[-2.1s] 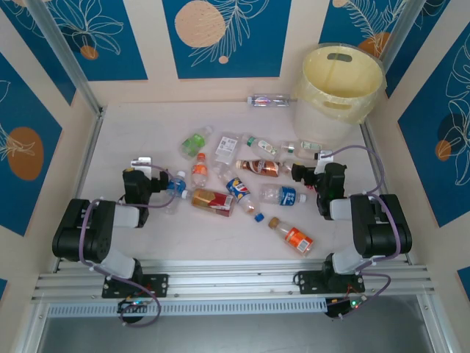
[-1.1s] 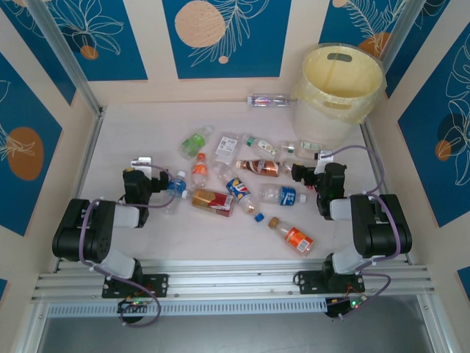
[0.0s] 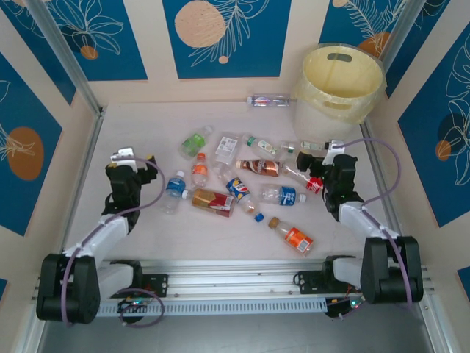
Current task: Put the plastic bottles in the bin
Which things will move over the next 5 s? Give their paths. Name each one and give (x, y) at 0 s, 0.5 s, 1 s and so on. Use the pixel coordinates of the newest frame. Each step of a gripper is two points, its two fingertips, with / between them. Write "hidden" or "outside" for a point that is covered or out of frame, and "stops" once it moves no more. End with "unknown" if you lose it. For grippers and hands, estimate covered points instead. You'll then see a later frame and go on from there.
orange-label bottle with tan cap: (292, 236) (292, 236) (292, 236) (292, 236) (292, 233) (291, 228) (289, 210) (279, 144) (286, 72) (326, 40) (325, 71)
robot's left gripper: (120, 163)/(148, 157) (128, 178)/(153, 168) (129, 179)/(153, 167) (129, 180)/(152, 167) (128, 182)/(151, 170) (128, 182)/(151, 169) (126, 182)/(149, 168) (133, 180)/(154, 166) (133, 184)/(154, 169) (134, 186)/(156, 171) (135, 190)/(156, 175)
robot's right gripper: (304, 152)/(329, 154) (311, 167)/(330, 183) (281, 210)/(307, 220) (269, 229)/(296, 223) (275, 232)/(302, 226) (278, 229)/(294, 226) (283, 210)/(298, 209) (270, 135)/(284, 135) (281, 57)/(297, 57) (326, 22)/(342, 26) (318, 60)/(331, 63)

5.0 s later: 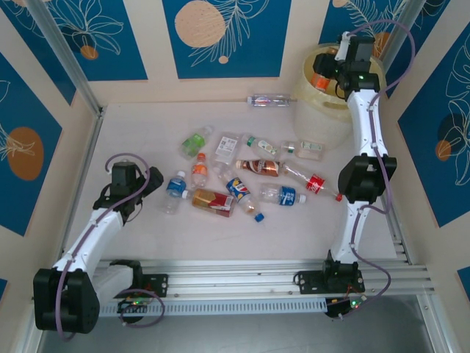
water bottle with blue label: (174, 193) (174, 193) (174, 193) (174, 193) (174, 193) (174, 193) (174, 193) (173, 194) (191, 182) (209, 170) (227, 163)
white bin with yellow liner: (336, 94) (331, 98) (325, 101) (319, 105) stops
clear bottle with pale label: (304, 149) (302, 153) (300, 157) (297, 160) stops
robot's left gripper: (135, 190)/(156, 175) (138, 191)/(159, 176) (140, 193)/(160, 178) (141, 196)/(161, 180) (150, 192)/(175, 184) (162, 199)/(189, 198) (161, 203)/(186, 202) (162, 206)/(182, 203) (162, 196)/(177, 192) (195, 170)/(206, 170) (232, 172)/(240, 175)
robot's right gripper: (318, 61)/(331, 63) (305, 91)/(316, 94) (306, 90)/(320, 95) (312, 75)/(336, 81) (320, 99)/(344, 107) (311, 139)/(331, 146) (313, 138)/(334, 146) (311, 139)/(331, 148) (303, 138)/(324, 147) (279, 151)/(296, 158) (250, 150)/(262, 157)

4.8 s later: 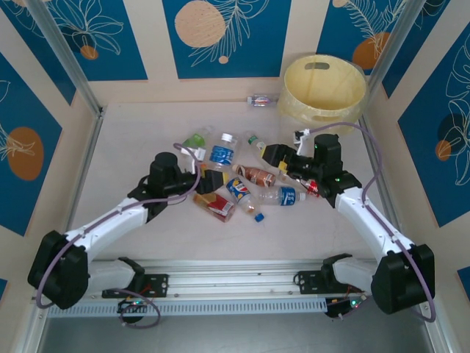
water bottle with blue label: (220, 163) (238, 163) (248, 163) (252, 163) (269, 152) (294, 132) (317, 96) (329, 71) (326, 83) hidden hidden
robot's left gripper: (219, 174)/(227, 176) (242, 172)/(249, 176) (247, 174)/(253, 179) (244, 171)/(256, 180) (221, 163)/(240, 170) (192, 167)/(216, 168) (182, 170)/(207, 168) (168, 178)/(193, 172) (167, 179)/(191, 173) (166, 181)/(191, 174) (167, 184)/(191, 176)
robot's right gripper: (261, 153)/(274, 161) (243, 150)/(254, 156) (242, 152)/(249, 156) (243, 151)/(252, 155) (264, 149)/(276, 154) (291, 129)/(306, 133) (310, 80)/(327, 82) (327, 52)/(344, 55) (319, 77)/(335, 80) (308, 96)/(325, 98) (305, 89)/(330, 93)

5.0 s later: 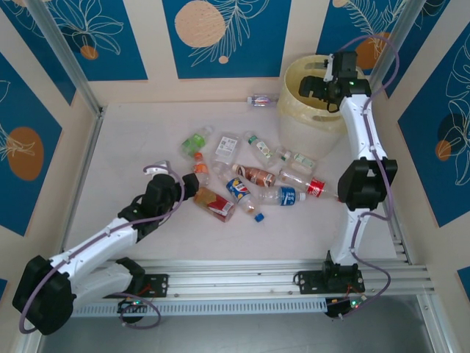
wide clear bottle with blue label: (281, 196) (281, 196) (281, 196) (281, 196) (281, 196) (279, 197) (281, 202) (286, 202) (291, 198) (287, 181) (285, 160)
robot's right gripper: (305, 89)/(330, 93) (314, 91)/(341, 98) (318, 135)/(341, 147) (316, 158)/(330, 181) (285, 176)/(294, 201) (275, 187)/(280, 212) (275, 195)/(278, 214) (279, 194)/(280, 210) (282, 188)/(285, 203) (281, 172)/(286, 184) (274, 153)/(282, 161)

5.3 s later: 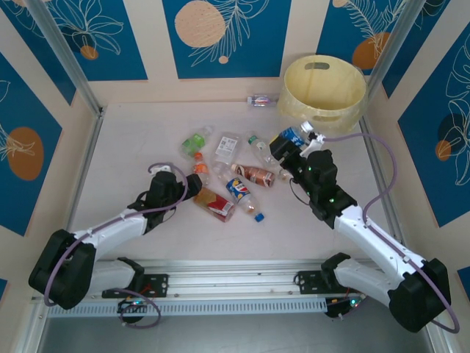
wide clear bottle with blue label: (285, 144) (298, 99) (321, 68) (328, 63) hidden hidden hidden hidden hidden hidden hidden
robot's left gripper: (175, 188)/(196, 179) (173, 187)/(194, 178) (170, 187)/(191, 178) (169, 188)/(190, 178) (160, 192)/(180, 181) (158, 192)/(178, 181) (158, 195)/(179, 183) (161, 197)/(182, 186) (165, 196)/(185, 183) (178, 199)/(196, 183) (191, 205)/(207, 187)
robot's right gripper: (275, 138)/(283, 144) (284, 94)/(293, 101) (305, 63)/(316, 71) (320, 60)/(334, 67) (331, 79)/(346, 82) (332, 86)/(356, 88) (324, 79)/(352, 82) (304, 78)/(337, 82) (290, 124)/(319, 126) (286, 133)/(314, 132) (286, 135)/(314, 134)

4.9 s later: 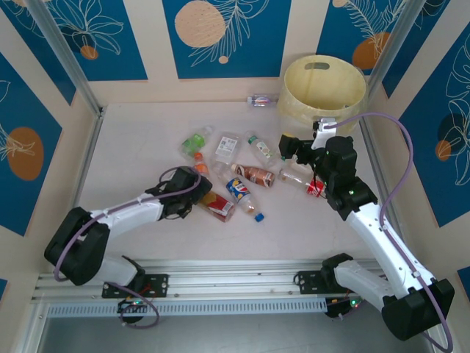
gold and red label bottle: (212, 203) (212, 203) (213, 202) (219, 188) (226, 169) (233, 163) (235, 159) (245, 146) (260, 129) (280, 108) (323, 68)
robot's left gripper: (190, 205)/(207, 187) (196, 206)/(209, 189) (201, 200)/(211, 189) (202, 185)/(214, 178) (214, 155)/(226, 154) (230, 150)/(241, 150) (231, 144)/(240, 144) (231, 142)/(240, 141) (220, 142)/(236, 141) (196, 155)/(217, 153) (186, 162)/(207, 159)
robot's right gripper: (286, 134)/(314, 133) (286, 136)/(314, 135) (286, 137)/(314, 135) (286, 136)/(313, 137) (264, 147)/(285, 147) (233, 165)/(248, 159) (228, 172)/(242, 164) (226, 171)/(235, 166) (238, 161)/(250, 158) (269, 114)/(285, 114) (320, 69)/(336, 74)

